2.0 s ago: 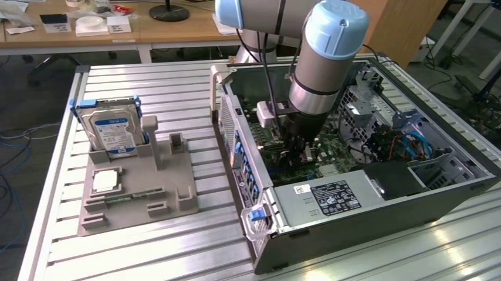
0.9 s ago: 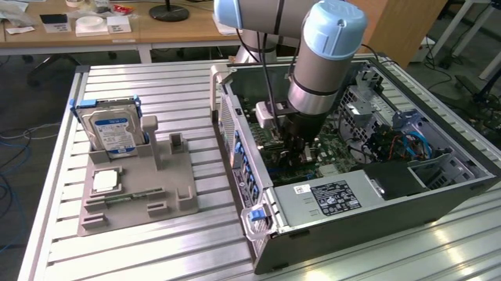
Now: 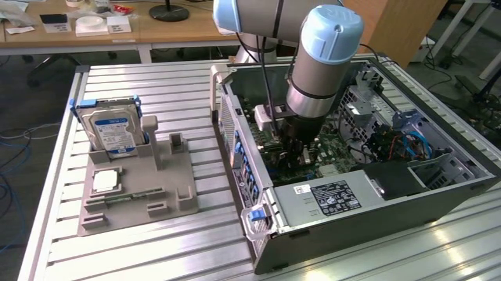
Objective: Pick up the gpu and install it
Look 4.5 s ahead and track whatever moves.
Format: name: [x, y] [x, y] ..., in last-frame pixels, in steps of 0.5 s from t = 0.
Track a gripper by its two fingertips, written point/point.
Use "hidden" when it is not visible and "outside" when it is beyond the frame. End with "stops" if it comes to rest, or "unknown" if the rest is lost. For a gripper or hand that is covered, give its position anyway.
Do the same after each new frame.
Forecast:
gripper: [284, 163]/[287, 170] [285, 163]/[287, 170] [284, 162]/[288, 170] [285, 157]/[290, 168] [288, 150]/[293, 162] [290, 143]/[295, 155] [291, 140]/[297, 151] [293, 144]/[295, 147] stops

